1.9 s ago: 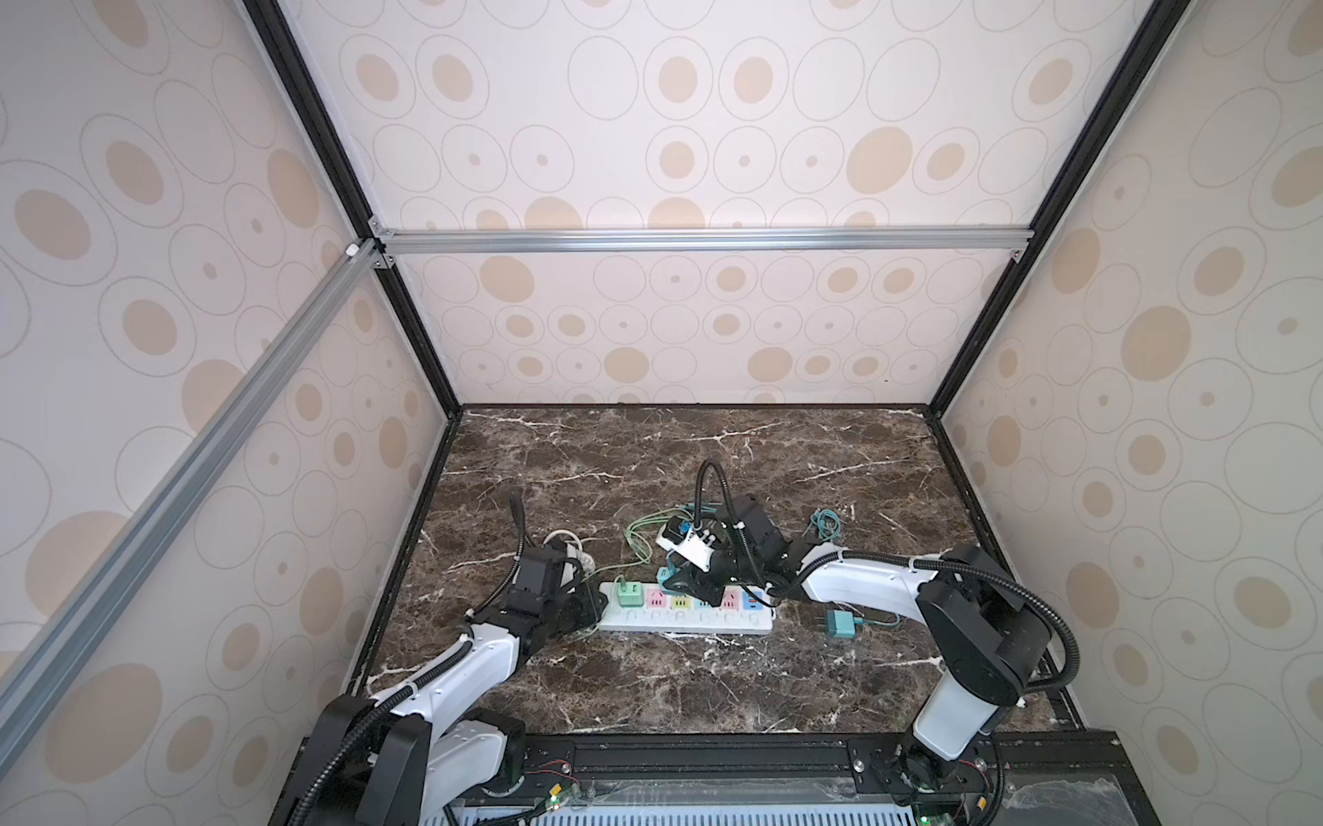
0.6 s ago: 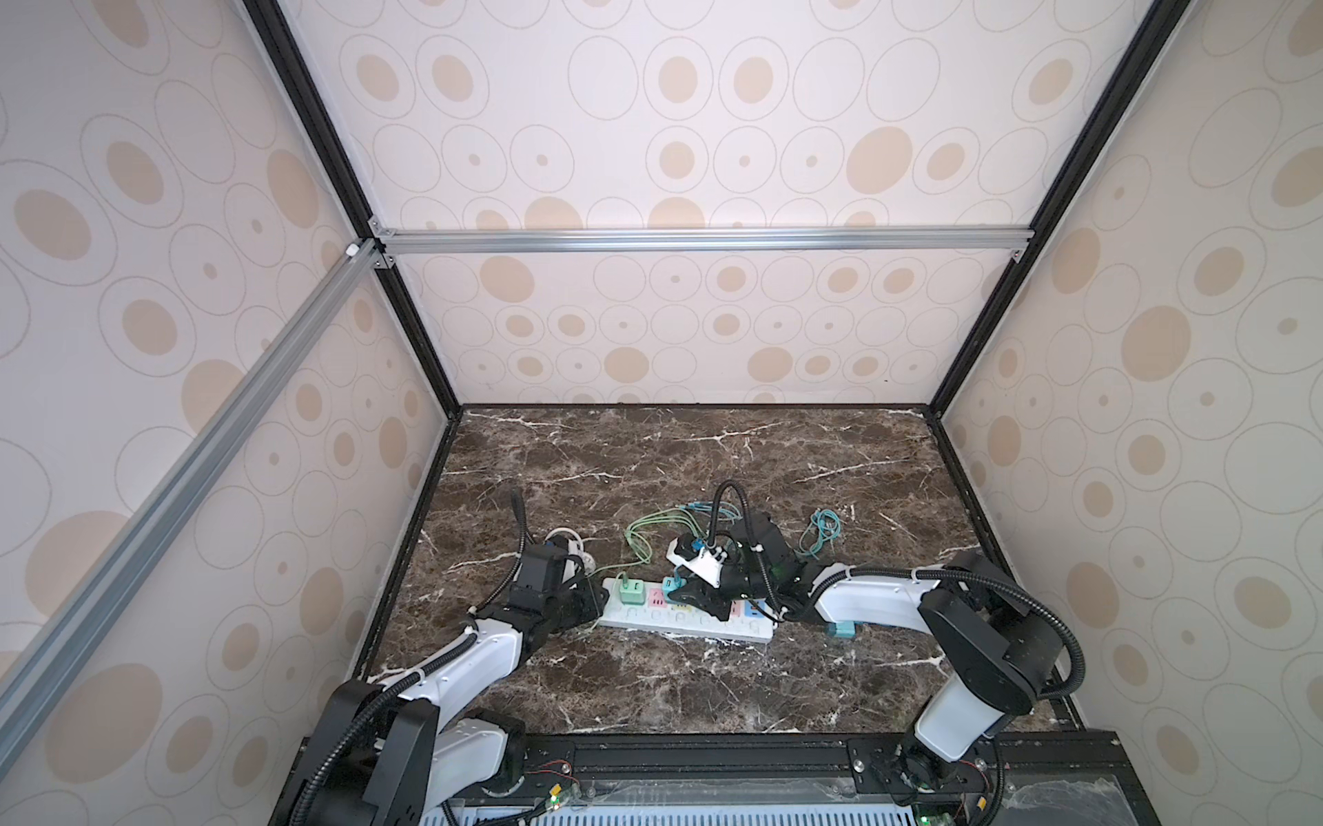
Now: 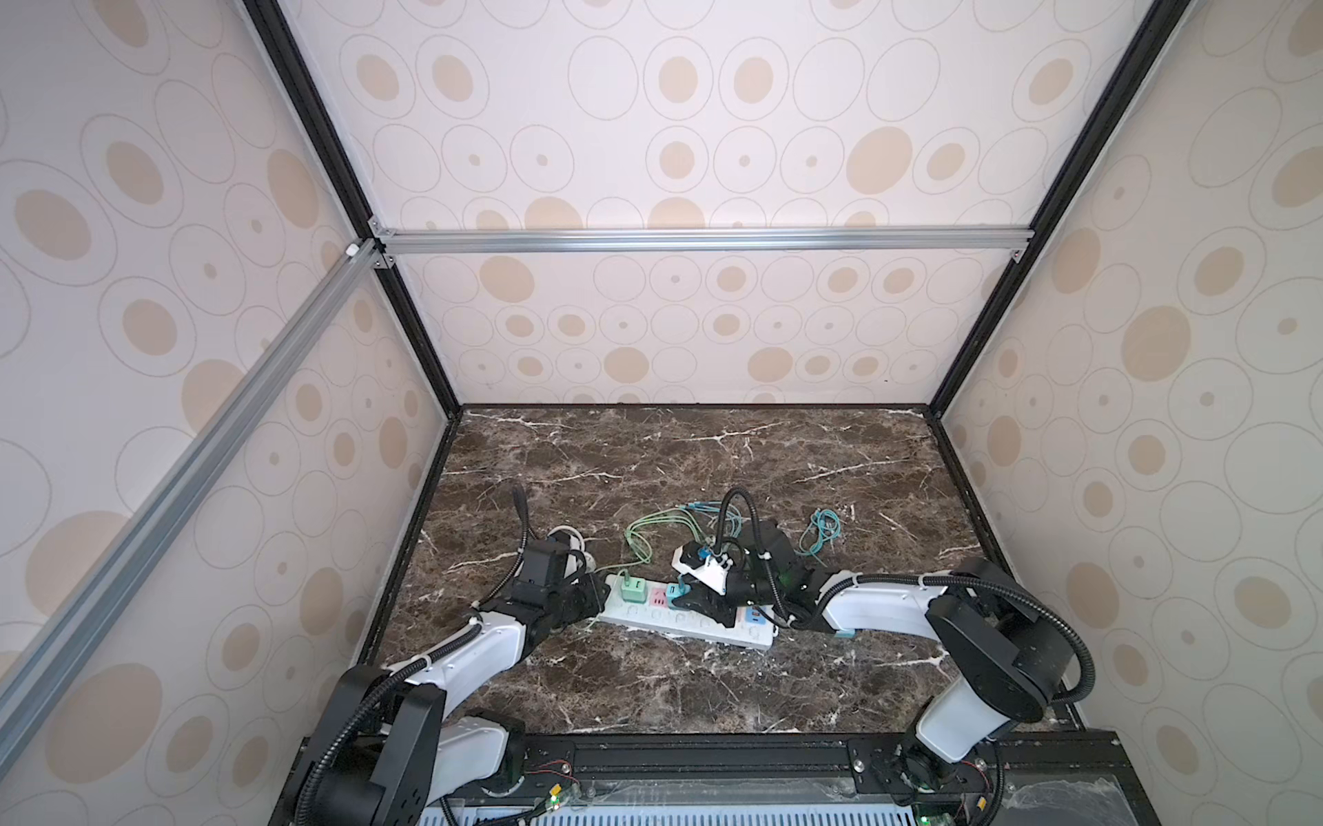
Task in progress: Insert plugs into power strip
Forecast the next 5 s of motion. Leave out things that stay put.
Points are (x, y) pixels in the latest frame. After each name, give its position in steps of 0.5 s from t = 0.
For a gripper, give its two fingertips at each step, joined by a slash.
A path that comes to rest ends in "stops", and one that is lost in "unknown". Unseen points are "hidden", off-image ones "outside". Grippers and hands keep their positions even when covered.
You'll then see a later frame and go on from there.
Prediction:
right gripper: (674, 601)/(686, 586) (676, 601)/(686, 586) (677, 603)/(687, 589) (678, 606)/(688, 591) (679, 607)/(690, 591) (690, 605)/(700, 591) (717, 597)/(727, 584) (743, 631)/(755, 619) (751, 640)/(763, 628) (753, 640)/(766, 628) (764, 622)/(776, 608)

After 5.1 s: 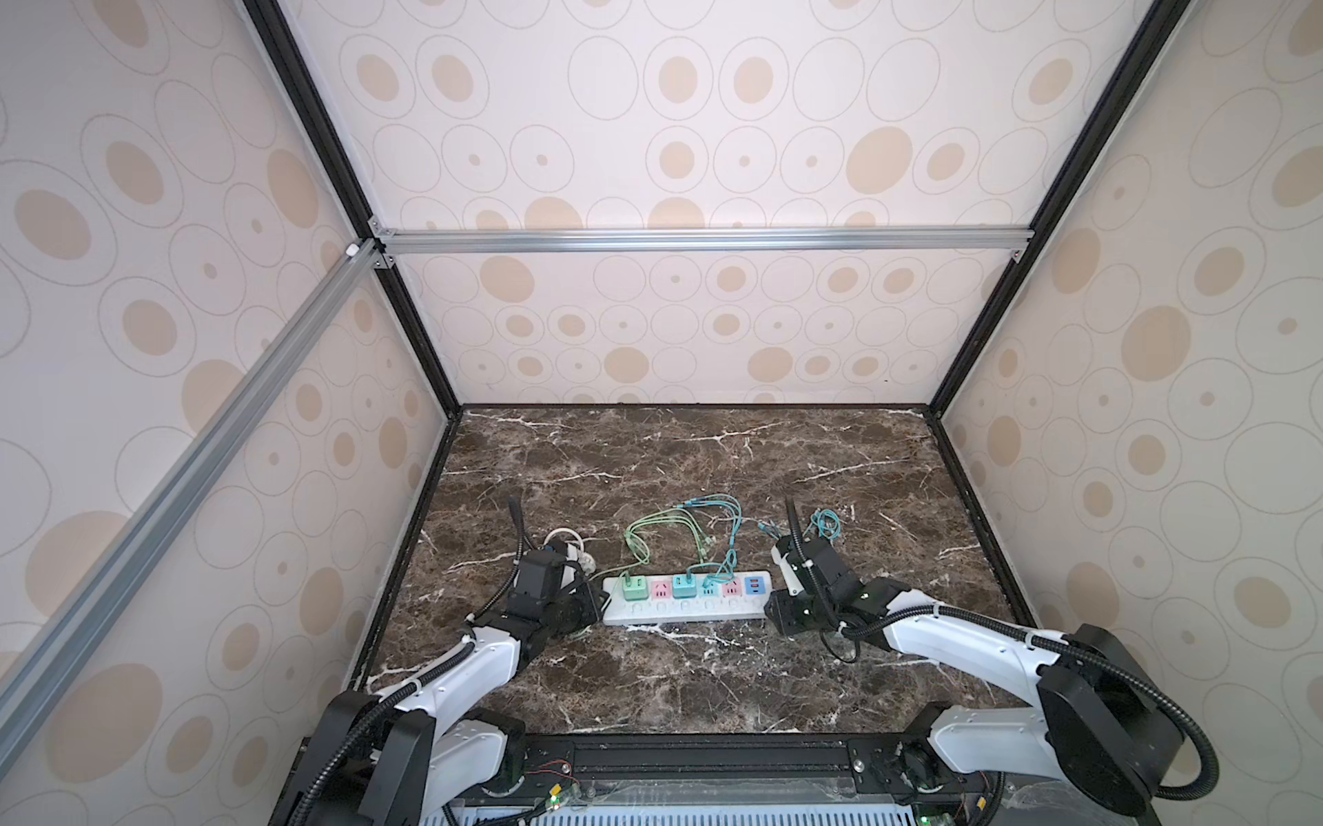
teal plug with cable: hidden (841, 624) (841, 624) (840, 622) (839, 624) (819, 613) (819, 611) (817, 611) (815, 611) (814, 613) (831, 626)
left gripper: (602, 617)/(610, 597) (597, 593)/(606, 572) (595, 572)/(602, 551) (592, 557)/(597, 537) (595, 539)/(599, 520) (604, 539)/(608, 518) (613, 535)/(617, 515) (616, 540)/(620, 520) stops
right gripper: (767, 615)/(779, 601) (814, 613)/(829, 603) (843, 624)/(854, 611) (837, 627)/(848, 611) (829, 622)/(848, 617) (810, 605)/(831, 607) (823, 607)/(835, 600) (827, 609)/(835, 597) (827, 606)/(835, 595) (823, 601)/(833, 595) (825, 605)/(837, 609)

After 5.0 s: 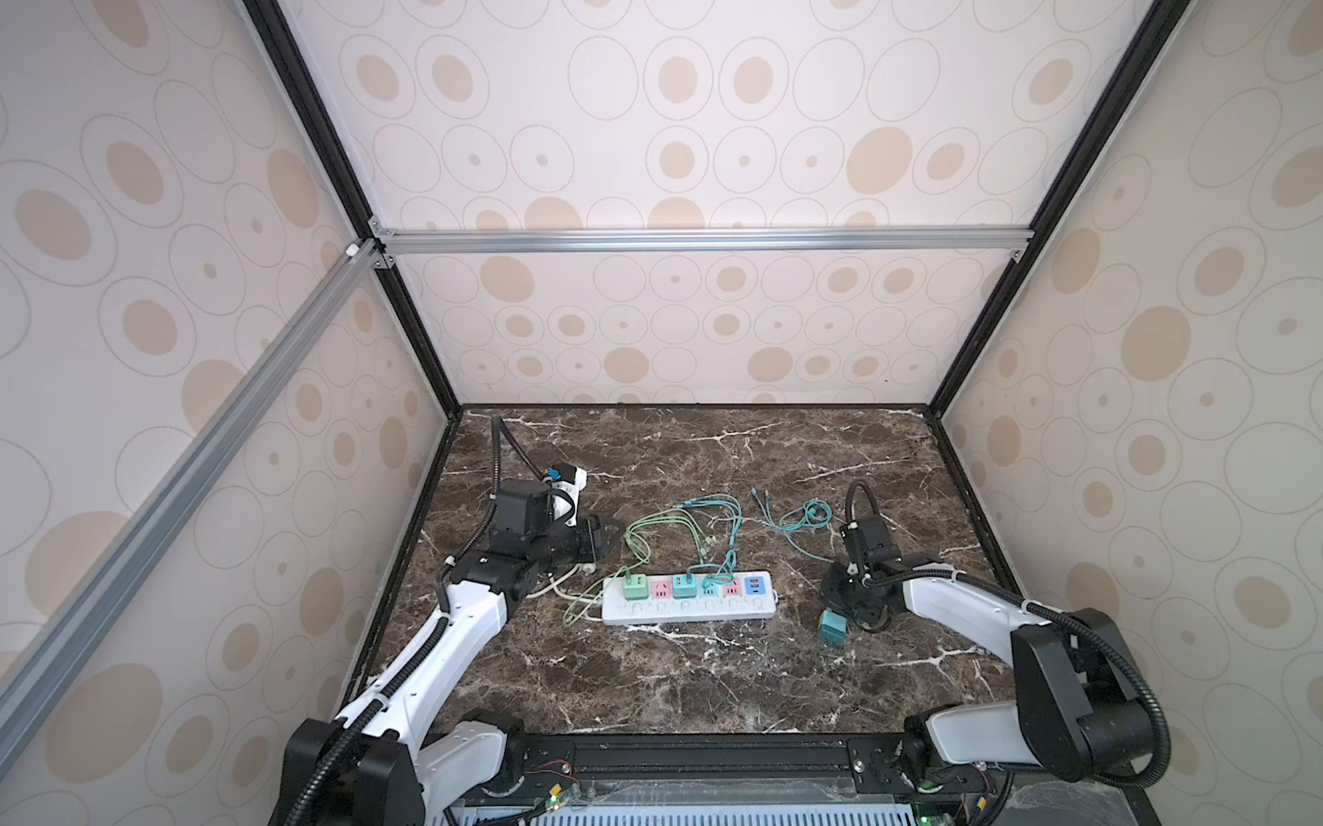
teal plug with cable: (831, 626) (827, 599) (818, 558) (816, 535) (820, 531) (821, 530) (821, 529) (817, 534) (804, 542) (786, 545) (780, 545)
left gripper: (612, 549)/(616, 529) (633, 545)/(637, 520) (718, 554)/(721, 532) (786, 554)/(788, 537) (820, 553)/(812, 532) (828, 550)/(818, 527) (828, 546)/(819, 525) (822, 549)/(817, 529) (805, 556)/(805, 535) (781, 558)/(784, 537) (773, 560)/(777, 539)
right gripper: (825, 605)/(837, 609) (823, 578)/(835, 582) (812, 532)/(825, 538) (810, 509)/(823, 515) (814, 505)/(824, 512) (814, 503)/(825, 511) (814, 502)/(825, 510) (811, 505)/(821, 518) (798, 513)/(806, 534) (787, 527)/(797, 546) (783, 529)/(791, 548)

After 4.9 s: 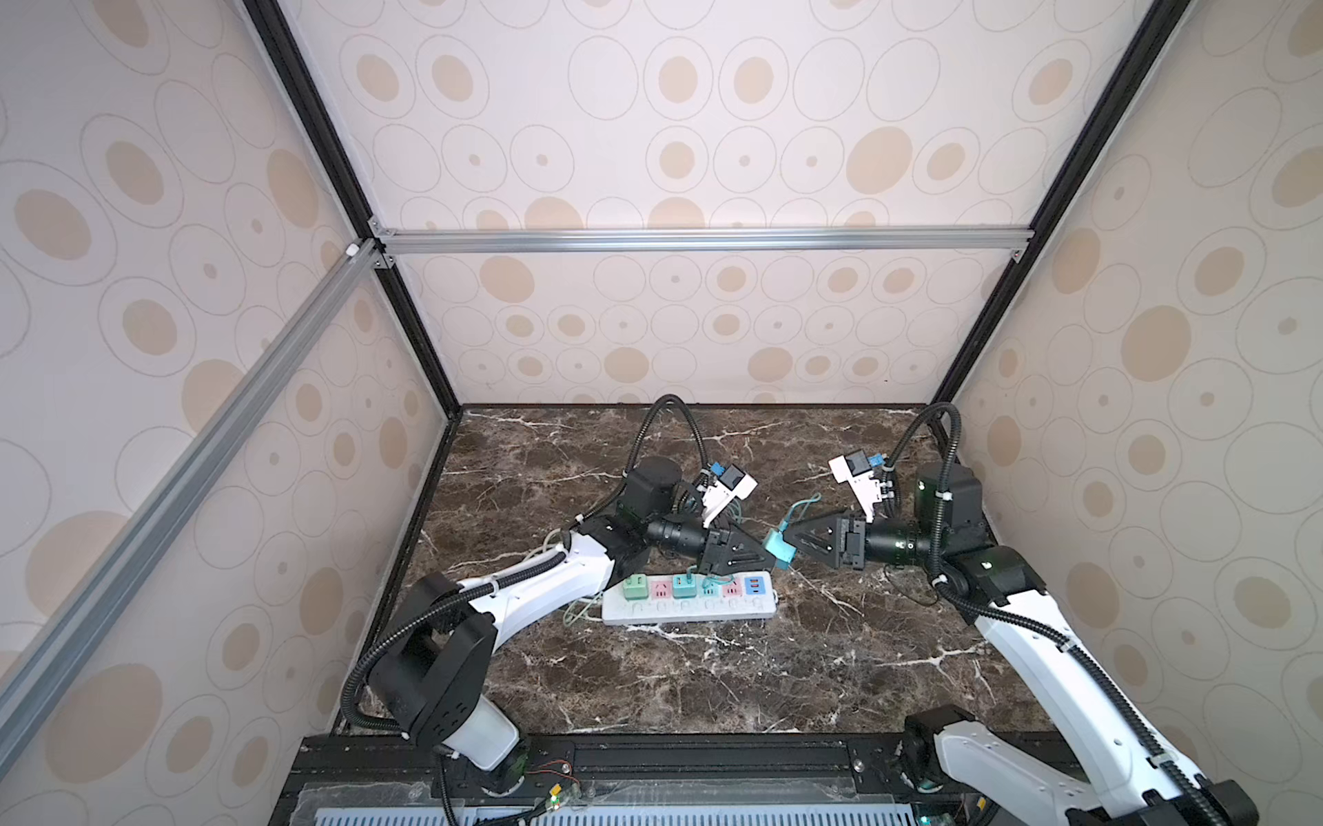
teal plug with cable: (779, 545) (781, 544) (781, 543) (777, 547) (764, 556) (746, 562) (741, 574) (737, 579) (737, 576) (743, 582) (741, 596)
left gripper: (773, 560)/(777, 539) (772, 560)/(775, 538) (770, 560)/(772, 537) (737, 544)/(738, 524) (664, 537)/(664, 519) (609, 575)/(614, 554) (603, 586)/(609, 567) stops
right gripper: (783, 529)/(792, 547) (782, 530)/(789, 550) (781, 531)/(788, 551) (776, 536)/(784, 555) (762, 553)/(771, 555) (742, 569)/(752, 552) (737, 581)/(747, 566) (733, 586)/(743, 573) (731, 582)/(743, 569) (739, 590)/(750, 576) (735, 603)/(747, 590)

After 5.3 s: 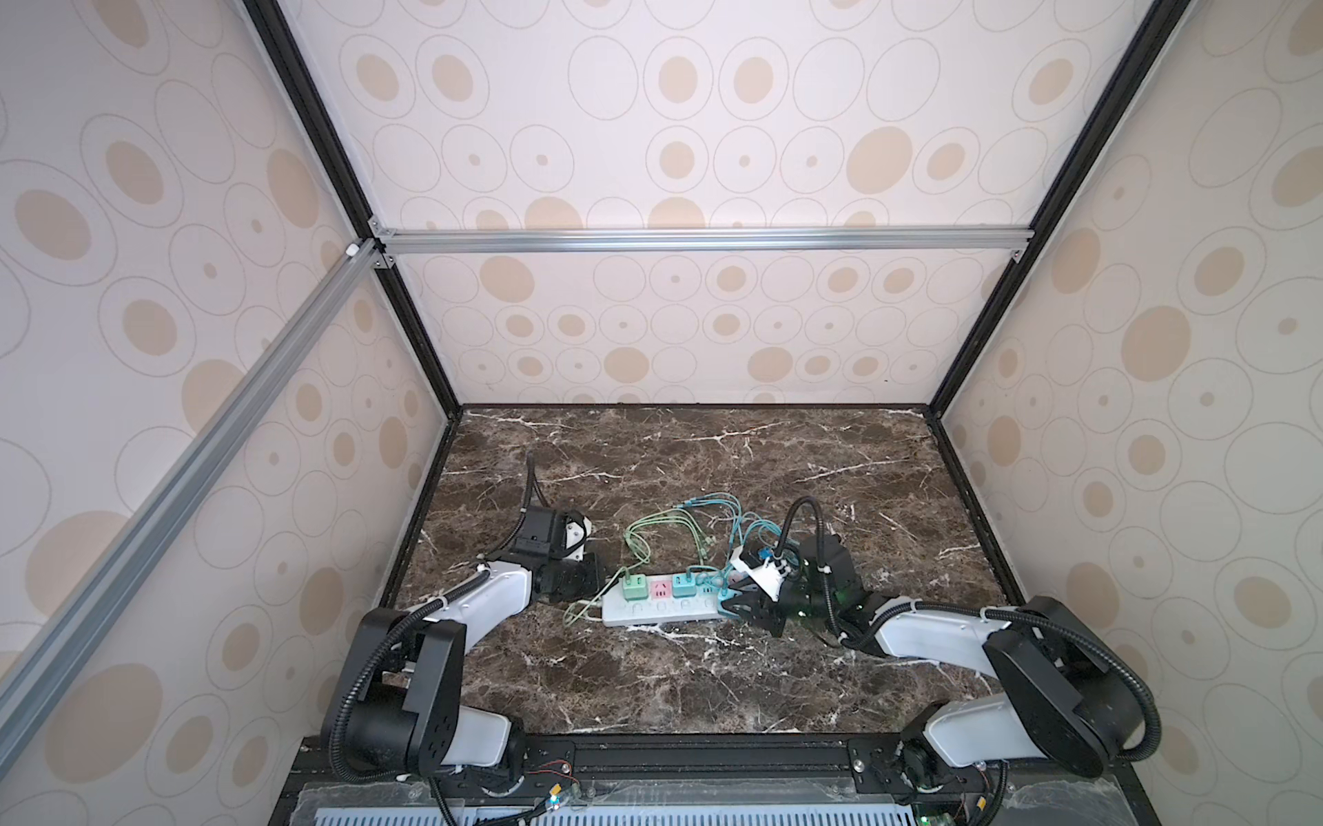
teal plug with cable: (730, 599) (719, 578) (719, 566) (726, 562) (734, 566) stops
left gripper: (599, 589)/(606, 572) (599, 591)/(606, 574) (599, 595)/(606, 578) (604, 599)/(610, 582) (610, 586)/(616, 569) (612, 575)/(619, 559) (614, 572)/(620, 555) (614, 572)/(620, 555) (614, 572)/(620, 555) (617, 569)/(623, 552) (617, 561)/(623, 544)
right gripper: (721, 605)/(736, 593) (713, 584)/(726, 572) (715, 572)/(726, 560) (719, 568)/(732, 555) (728, 573)/(741, 560) stops

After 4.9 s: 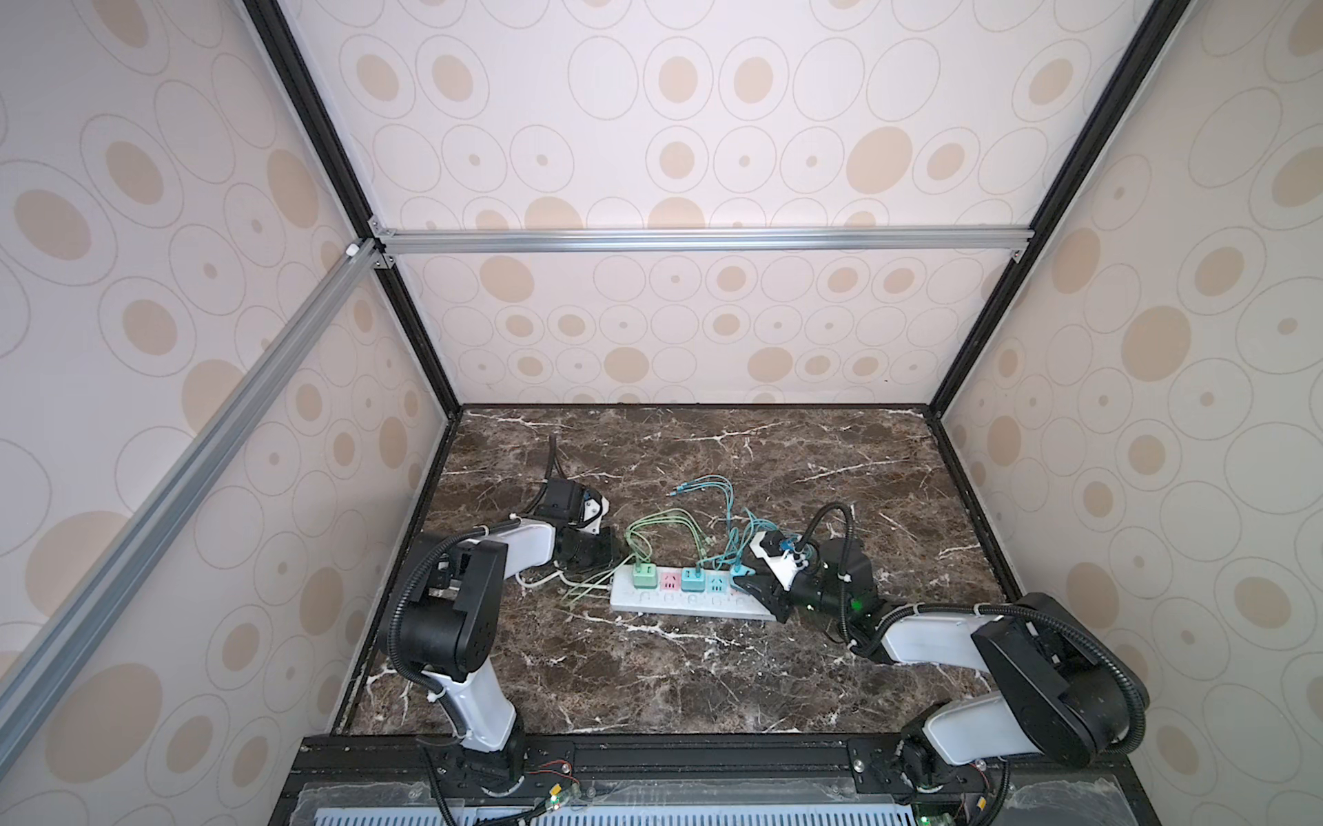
left gripper: (620, 564)/(626, 547) (604, 551)/(608, 533) (658, 579)/(665, 559) (674, 624)/(687, 604) (670, 642)/(685, 620) (680, 611)/(699, 591) (674, 605)/(692, 580) stops

